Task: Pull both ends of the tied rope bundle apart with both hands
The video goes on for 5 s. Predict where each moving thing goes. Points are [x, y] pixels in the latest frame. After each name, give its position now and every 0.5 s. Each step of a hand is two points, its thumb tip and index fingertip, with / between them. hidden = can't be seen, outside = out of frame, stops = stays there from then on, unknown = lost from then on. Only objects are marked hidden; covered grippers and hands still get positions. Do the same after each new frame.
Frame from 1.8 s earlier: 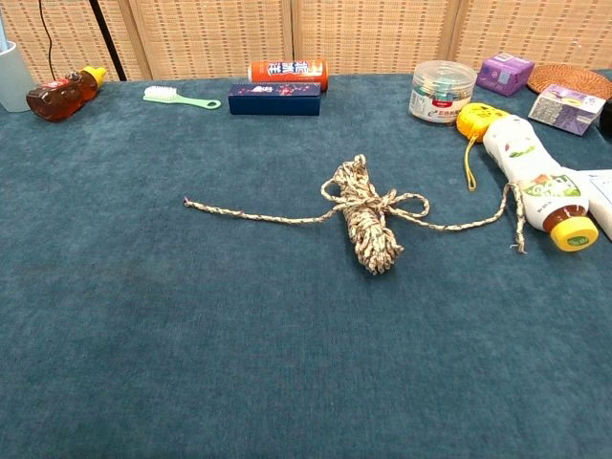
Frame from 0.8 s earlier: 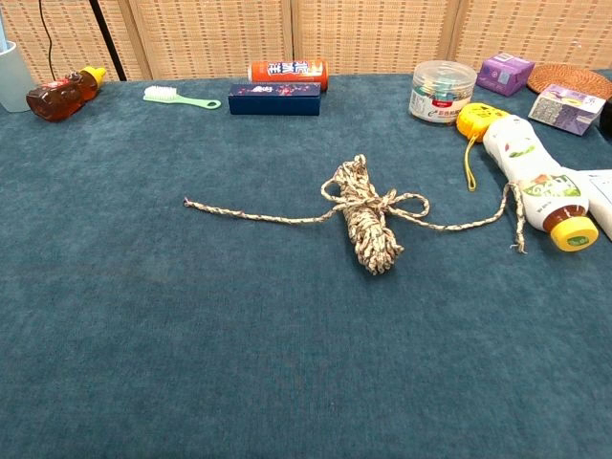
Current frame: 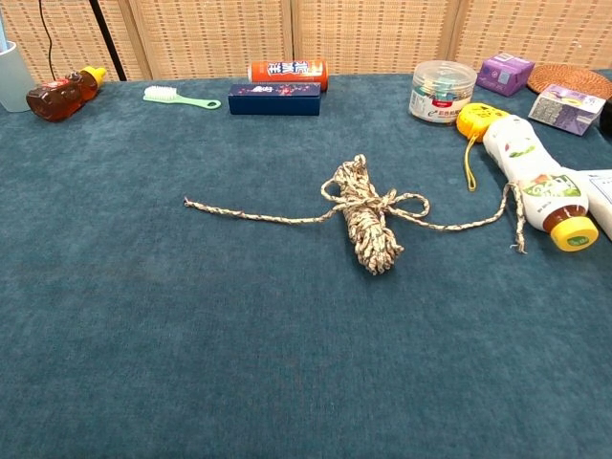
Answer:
right robot hand: outside [532, 184]/[504, 143] [509, 192]/[486, 159] [492, 206]/[475, 179] [485, 221]/[472, 196] [467, 226]/[455, 203] [462, 229]/[453, 213] [467, 227]/[459, 215] [473, 227]/[469, 221] stops

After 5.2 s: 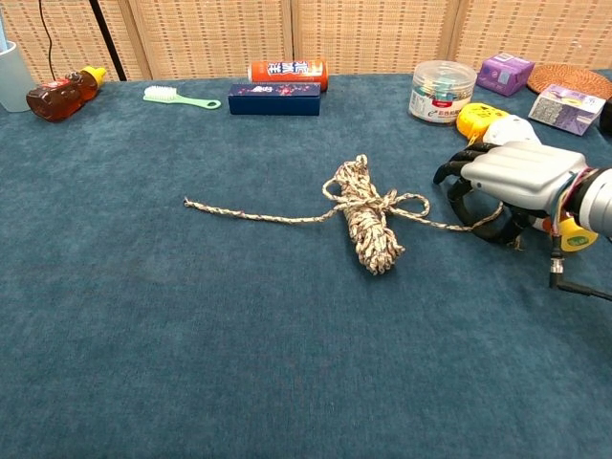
left robot hand: outside outside outside outside outside [10, 162]/[24, 136] [82, 183]/[104, 163] [144, 197]/[165, 181] [183, 202]/[197, 190] [198, 207]/[211, 194] [204, 208]/[214, 199]
right robot hand: [473, 230]/[470, 225] [472, 227]/[468, 221] [469, 218]/[465, 212] [467, 199]/[463, 193] [472, 183]/[468, 177] [475, 179]/[471, 173] [476, 182]/[471, 176] [474, 183]/[469, 178] [478, 185]/[473, 180] [481, 188]/[476, 182] [484, 189]/[480, 183]

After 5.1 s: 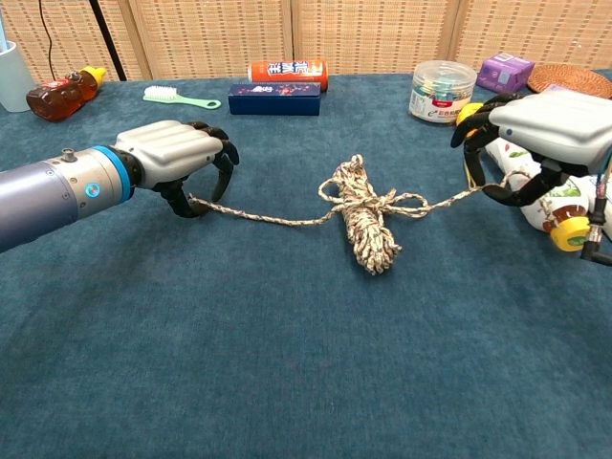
beige braided rope bundle: [364, 214] [365, 214] [365, 214] [366, 213] [369, 212] [383, 205] [338, 195] [340, 200] [333, 203] stops
left robot hand: [206, 208]/[214, 200] [208, 210]/[214, 203] [208, 208]/[213, 203] [194, 194]/[200, 189] [166, 165]/[173, 160] [85, 118]/[89, 111] [0, 86]/[0, 78] outside outside [52, 85]/[19, 0] [35, 31]/[11, 0]
right robot hand: [485, 189]/[481, 184] [488, 191]/[483, 186] [488, 191]/[483, 185] [493, 182]/[488, 176] [507, 163]/[502, 156] [563, 117]/[560, 110] [610, 88]/[610, 81] outside [597, 58]/[589, 46] [519, 60]/[474, 25] [585, 71]/[557, 4]

